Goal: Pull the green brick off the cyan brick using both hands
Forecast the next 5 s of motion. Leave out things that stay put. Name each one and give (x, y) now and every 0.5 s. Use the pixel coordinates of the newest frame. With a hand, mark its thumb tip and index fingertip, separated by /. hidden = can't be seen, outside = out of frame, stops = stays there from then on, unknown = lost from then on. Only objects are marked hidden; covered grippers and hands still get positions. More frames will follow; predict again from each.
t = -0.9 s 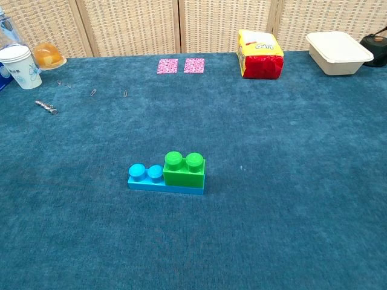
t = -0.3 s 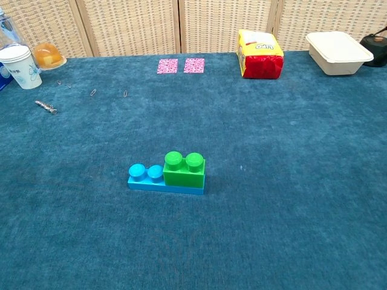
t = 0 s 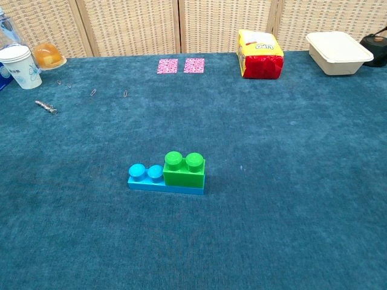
green brick: (184, 171) (184, 171) (184, 171) (184, 171) (184, 171) (184, 171) (197, 170) (207, 124) (236, 100) (296, 104) (339, 106)
long cyan brick: (166, 180) (166, 180) (166, 180) (166, 180) (166, 180) (166, 180) (177, 174) (186, 129) (213, 103) (266, 107) (305, 109)
left robot hand: outside (41, 144)/(56, 114) (105, 161)/(116, 131) (128, 178)/(134, 150) (145, 188)/(151, 163) (150, 191)/(158, 168) (160, 181)/(169, 160) (167, 134)/(178, 114) (192, 103)/(208, 84) (244, 106)/(262, 86) (283, 110)/(296, 89)

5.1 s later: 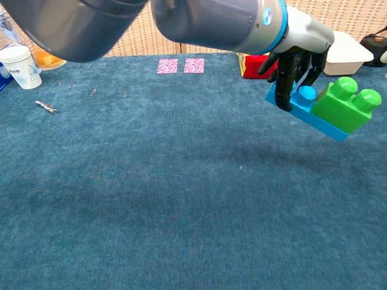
green brick: (346, 106) (356, 108) (359, 101) (360, 102) (360, 101) (376, 85) (382, 114) (356, 157) (334, 164) stops
long cyan brick: (311, 109) (319, 112) (323, 104) (325, 105) (325, 105) (316, 112) (290, 94) (233, 79) (201, 98) (195, 150) (191, 160)
left robot hand: (290, 110)/(302, 89) (298, 114)/(310, 92) (302, 108)/(314, 87) (304, 111)/(316, 88) (303, 110)/(315, 88) (294, 115)/(309, 92) (268, 96)/(283, 74) (210, 83)/(223, 59) (178, 103)/(190, 79) (175, 155)/(184, 134) (138, 128)/(144, 91)
right robot hand: outside (386, 115)/(379, 83) (375, 115)/(371, 83) (366, 109)/(375, 85) (365, 108)/(376, 85) (383, 98)/(386, 74) outside (368, 164)/(369, 144) (371, 151)/(365, 131) outside outside

